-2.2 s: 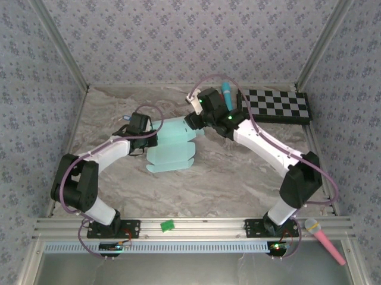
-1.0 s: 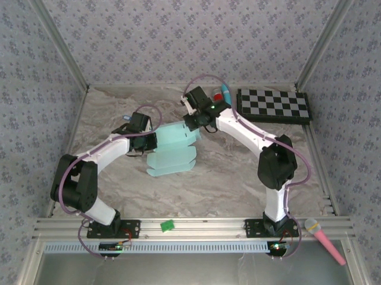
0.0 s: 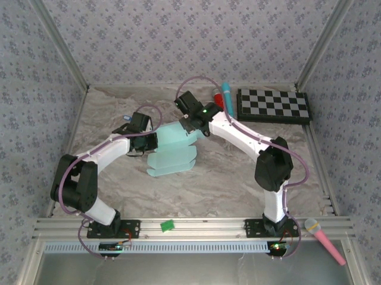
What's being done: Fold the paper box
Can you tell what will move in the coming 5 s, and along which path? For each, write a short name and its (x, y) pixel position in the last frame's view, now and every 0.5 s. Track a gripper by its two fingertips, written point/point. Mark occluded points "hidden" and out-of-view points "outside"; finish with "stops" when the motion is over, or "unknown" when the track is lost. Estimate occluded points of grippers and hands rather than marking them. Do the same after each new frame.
robot's right gripper: (192, 121)/(193, 120) (188, 124)/(189, 123) (188, 127)/(190, 127) (183, 126)/(186, 125) (195, 127)/(197, 127) (198, 128)/(200, 128) (199, 131)/(200, 131) (192, 131)/(195, 131) (187, 132)/(190, 131) (186, 132)/(189, 132) (191, 124)/(198, 123)

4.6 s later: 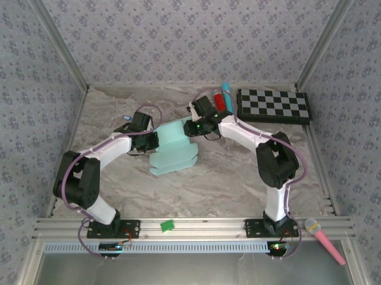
robot's left gripper: (154, 144)/(155, 144) (155, 143)/(156, 142) (156, 138)/(157, 138) stops
robot's right gripper: (187, 131)/(190, 130) (197, 120)/(204, 119) (212, 121)/(218, 120) (203, 125)/(209, 122) (195, 129)/(201, 126) (192, 131)/(197, 127) (188, 132)/(194, 127) (186, 132)/(192, 127) (186, 132)/(193, 127) (188, 132)/(193, 128) (191, 127)/(194, 125)

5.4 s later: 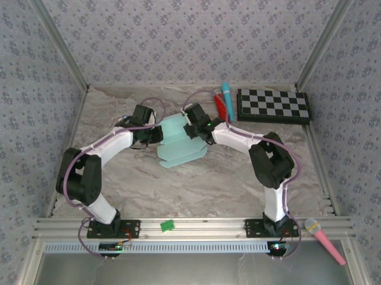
robot's right gripper: (192, 126)/(194, 125) (193, 124)/(194, 123) (190, 126)/(194, 124) (190, 124)/(195, 122) (190, 123)/(196, 121) (189, 120)/(196, 117) (192, 118)/(195, 117) (195, 117)/(196, 116) (195, 118)/(196, 117) (192, 121)/(198, 119) (191, 127)/(198, 124)

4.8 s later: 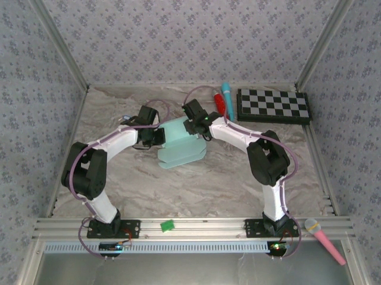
robot's right gripper: (192, 125)/(198, 122) (191, 130)/(199, 126) (189, 133)/(198, 129) (188, 136)/(196, 132) (193, 136)/(198, 134) (196, 133)/(197, 133) (197, 133)/(198, 133) (199, 134)/(200, 134) (199, 134)/(201, 133) (198, 134)/(203, 133) (196, 134)/(204, 132)

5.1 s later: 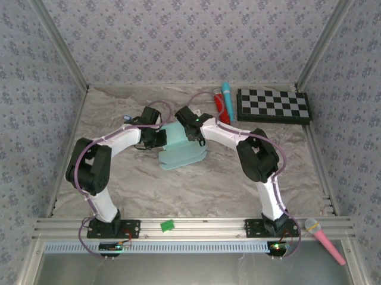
mint green paper box: (181, 144) (180, 144) (182, 142) (185, 139) (188, 142) (190, 147) stops
robot's left gripper: (162, 143)/(163, 143) (163, 142)/(163, 142) (163, 143)/(164, 143) (165, 143)/(166, 143) (168, 158)/(169, 158) (179, 164)/(179, 163) (186, 166)/(187, 162) (181, 168)/(188, 154) (169, 159)/(182, 147) (156, 147)/(158, 146) (166, 152)/(166, 152)
robot's right gripper: (195, 134)/(204, 132) (190, 132)/(199, 130) (193, 127)/(204, 124) (218, 126)/(230, 125) (227, 134)/(238, 134) (228, 137)/(240, 137) (227, 137)/(239, 138) (227, 137)/(238, 138) (224, 139)/(235, 140) (215, 148)/(221, 148) (204, 147)/(206, 147)

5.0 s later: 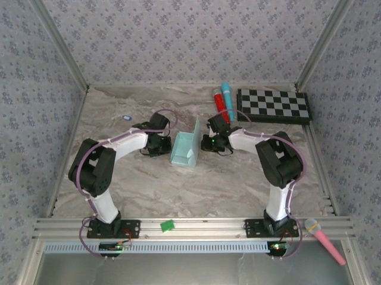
mint green paper box: (188, 147) (188, 145) (188, 144) (188, 142) (189, 143) (191, 144) (193, 144) (193, 144) (194, 144) stops
robot's left gripper: (166, 152)/(167, 152) (176, 162)/(176, 162) (168, 155)/(176, 154) (151, 142)/(157, 140) (162, 142)/(165, 141) (167, 152)/(170, 151) (158, 151)/(165, 149) (155, 150)/(164, 151) (165, 140)/(172, 143) (171, 137)/(173, 138) (172, 137)/(172, 137)
robot's right gripper: (204, 147)/(206, 147) (194, 135)/(197, 135) (210, 125)/(216, 126) (229, 147)/(237, 149) (218, 162)/(223, 163) (214, 151)/(219, 152) (217, 143)/(222, 144) (215, 140)/(219, 140) stops

